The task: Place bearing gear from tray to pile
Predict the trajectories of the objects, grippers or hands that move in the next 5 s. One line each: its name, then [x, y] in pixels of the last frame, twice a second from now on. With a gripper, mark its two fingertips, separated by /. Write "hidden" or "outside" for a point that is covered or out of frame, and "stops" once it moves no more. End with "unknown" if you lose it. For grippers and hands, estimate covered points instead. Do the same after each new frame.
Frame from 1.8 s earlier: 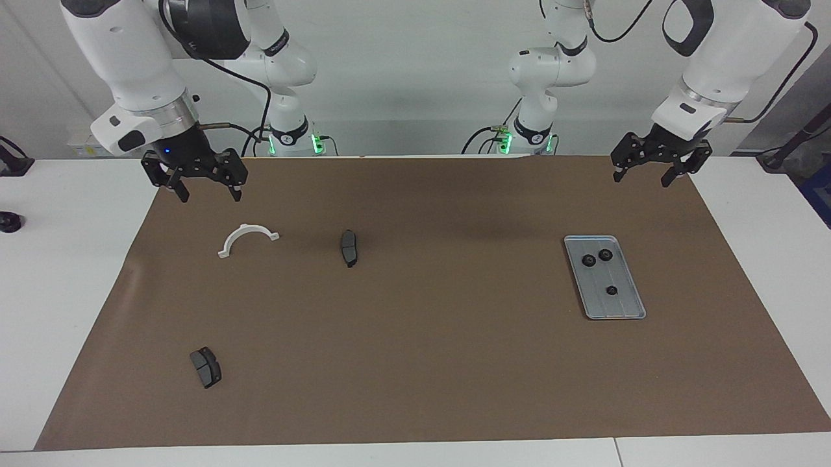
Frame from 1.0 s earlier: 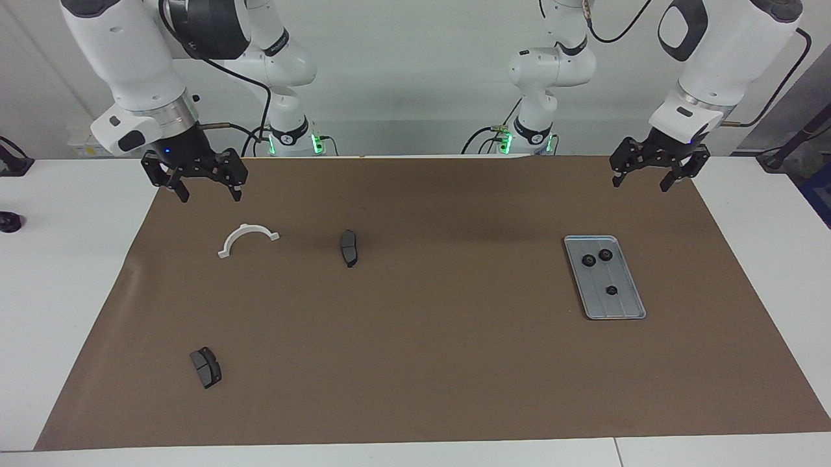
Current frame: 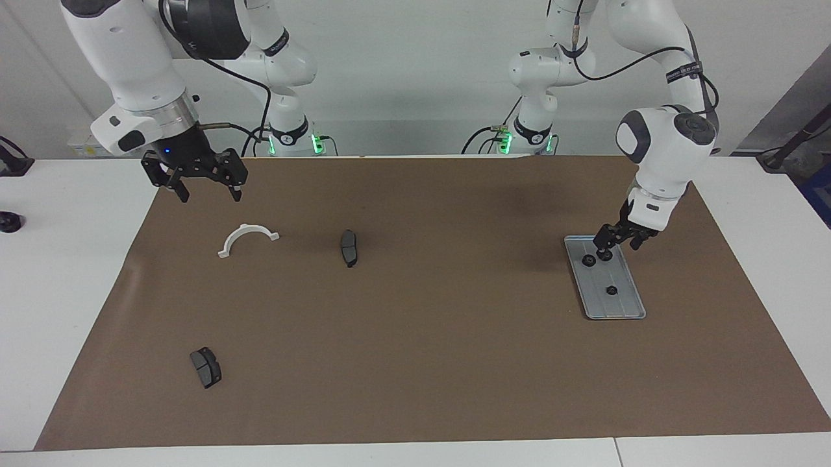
black bearing gear: [588, 261] [588, 261] [588, 261] [588, 261] [588, 261] [579, 258] [521, 264] [456, 282] [436, 293] stops
robot's left gripper: [603, 257]/[634, 248] [590, 274]/[613, 262] [583, 274]/[600, 264] [580, 270]/[597, 261] [584, 268]/[593, 262] [595, 262]/[605, 256] [520, 269]/[530, 263] [445, 286]/[452, 280] [436, 298]/[451, 283] [524, 277]/[545, 256] [595, 268]/[624, 254]

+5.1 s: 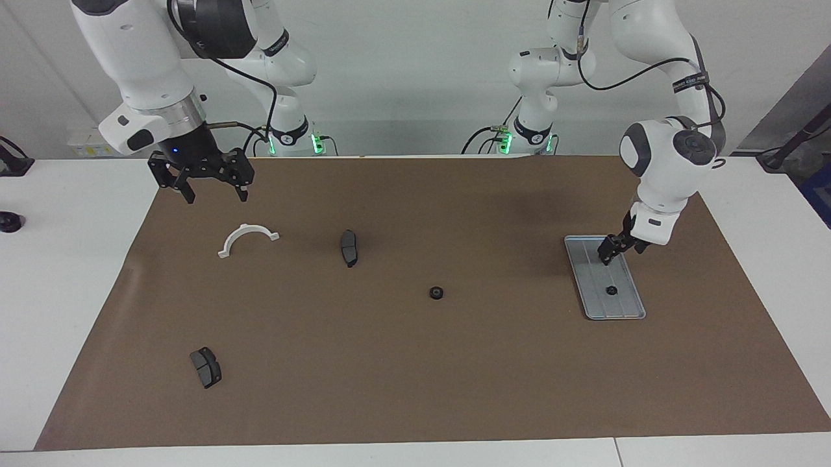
black bearing gear: [436, 293] [436, 293] [436, 293] [436, 293] [436, 293] [436, 293] [436, 293] [436, 293] [436, 294] [402, 306] [312, 329]
black bearing gear: [605, 254] [605, 254] [605, 254] [605, 254] [605, 254] [615, 246] [615, 235] [613, 233] [612, 234] [579, 239] [497, 249]
robot's left gripper: [608, 263]/[638, 252] [609, 260]/[638, 250] [595, 263]/[614, 255] [597, 264]/[612, 257] [601, 262]/[611, 257] [620, 249]/[632, 245] [617, 238]/[629, 233] [615, 237]/[627, 233] [614, 237]/[626, 233] [598, 239]/[609, 233] [484, 250]/[493, 245]
robot's right gripper: [193, 199]/[242, 198] [262, 205]/[310, 200] [346, 234]/[391, 229] [409, 267]/[449, 261] [424, 295]/[461, 291] [419, 295]/[454, 292] [419, 293]/[449, 290] [427, 292]/[445, 291] [430, 292]/[444, 291] [410, 303]/[424, 303] [293, 329]/[308, 329]

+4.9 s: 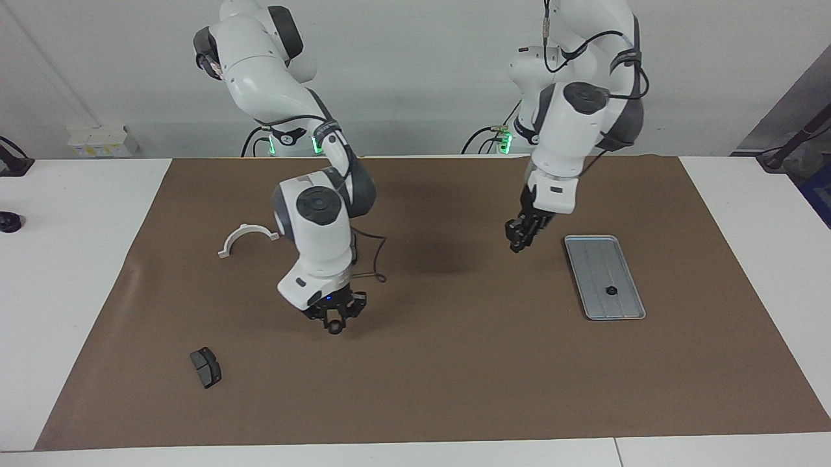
black bearing gear: [335, 327] [251, 333] [233, 326] [222, 322] [222, 322] [222, 322] [222, 322] [222, 322] [222, 322] [222, 322] hidden
black bearing gear: [515, 246] [449, 256] [435, 271] [427, 280] [427, 280] [427, 280] [427, 280] [425, 281] [409, 291] [311, 330] [255, 348]
small black bearing gear: [612, 289] [612, 289] [612, 289] [612, 289] [612, 289] [612, 289] [612, 289] [612, 289] [612, 289] [614, 273] [528, 258]
robot's left gripper: [511, 250]/[521, 245] [447, 263]/[454, 258] [425, 287]/[435, 277] [476, 275]/[496, 256] [580, 278]/[610, 265] [609, 292]/[641, 285] [605, 297]/[629, 293] [604, 294]/[621, 291] [609, 294]/[617, 293] [616, 282]/[623, 280] [531, 258]/[538, 255]
robot's right gripper: [322, 326]/[337, 325] [243, 330]/[258, 331] [211, 316]/[229, 318] [221, 307]/[264, 308] [342, 294]/[382, 290] [413, 289]/[448, 284] [414, 286]/[444, 283] [420, 285]/[434, 284] [404, 295]/[418, 294] [300, 337]/[315, 336] [248, 351]/[263, 350]

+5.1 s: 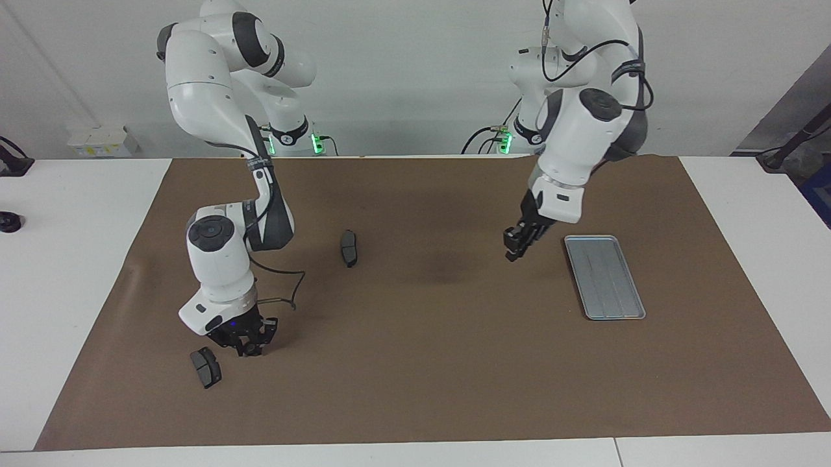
small black bearing gear: [512, 256] [479, 266] [446, 275] [426, 282] [426, 282] [426, 282] [425, 283] [373, 311] [304, 323] [272, 322] [270, 320]
robot's left gripper: [511, 259]/[517, 255] [431, 262]/[437, 258] [423, 286]/[434, 279] [505, 270]/[528, 255] [576, 260]/[608, 253] [602, 235]/[642, 236] [628, 196]/[669, 197] [621, 193]/[663, 195] [624, 192]/[666, 195] [622, 178]/[665, 182] [618, 167]/[661, 172]
robot's right gripper: [242, 353]/[258, 352] [227, 355]/[268, 351] [307, 333]/[349, 330] [371, 308]/[409, 307] [419, 281]/[452, 280] [414, 287]/[435, 286] [420, 287]/[428, 287] [382, 311]/[392, 311] [288, 332]/[298, 332] [262, 323]/[279, 323] [240, 284]/[283, 286]

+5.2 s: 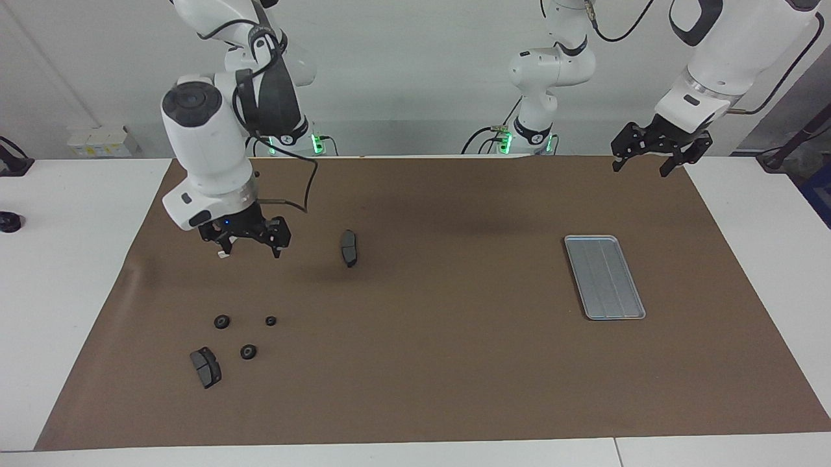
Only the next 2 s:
robot's right gripper: [231, 252]/[276, 255] [225, 193]/[272, 197] [228, 197]/[275, 198] [228, 200]/[275, 199] [214, 204]/[261, 202]

